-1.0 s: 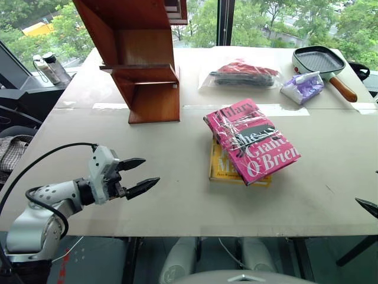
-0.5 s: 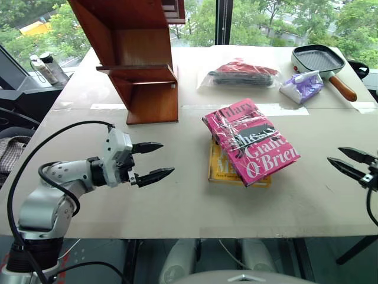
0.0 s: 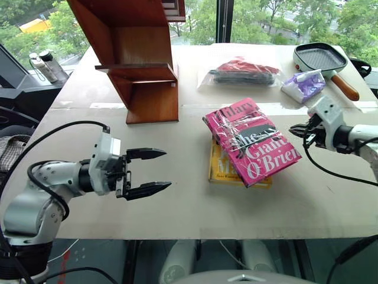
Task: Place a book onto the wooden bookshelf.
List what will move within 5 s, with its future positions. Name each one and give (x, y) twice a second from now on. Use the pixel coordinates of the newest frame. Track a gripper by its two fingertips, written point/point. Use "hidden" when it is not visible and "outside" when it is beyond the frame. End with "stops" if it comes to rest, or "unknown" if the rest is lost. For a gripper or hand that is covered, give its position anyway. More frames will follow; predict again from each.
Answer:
pink hardcover book: (250, 140) (238, 140) (233, 139) (224, 141) (215, 143) (216, 143) (222, 143) (219, 138) (191, 113) (186, 69) (161, 48)
left gripper: (167, 153)/(172, 183) (168, 157)/(174, 187) (164, 155)/(174, 181) (165, 155)/(176, 179) (167, 157)/(173, 175) (177, 148)/(174, 159) (199, 138)/(196, 153) (207, 137)/(203, 145) (180, 125)/(177, 128) (175, 79)/(173, 86) (158, 43)/(158, 54)
right gripper: (290, 127)/(288, 130) (263, 130)/(263, 133) (262, 124)/(261, 127) (252, 124)/(252, 128) (263, 135)/(263, 150) (301, 148)/(299, 185) (294, 155)/(288, 195) (297, 154)/(284, 190) (285, 131)/(274, 163) (304, 92)/(289, 123) (319, 60)/(300, 93)

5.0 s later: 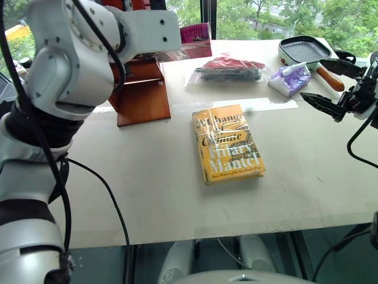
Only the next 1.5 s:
pink hardcover book: (161, 48) (144, 53) (138, 55) (144, 55)
left gripper: (158, 43)/(158, 54) (152, 50)/(151, 59) (153, 53)/(153, 66) (154, 56)/(177, 83)
right gripper: (319, 60)/(300, 93) (322, 58)/(303, 93) (327, 59)/(307, 94) (328, 74)/(308, 105)

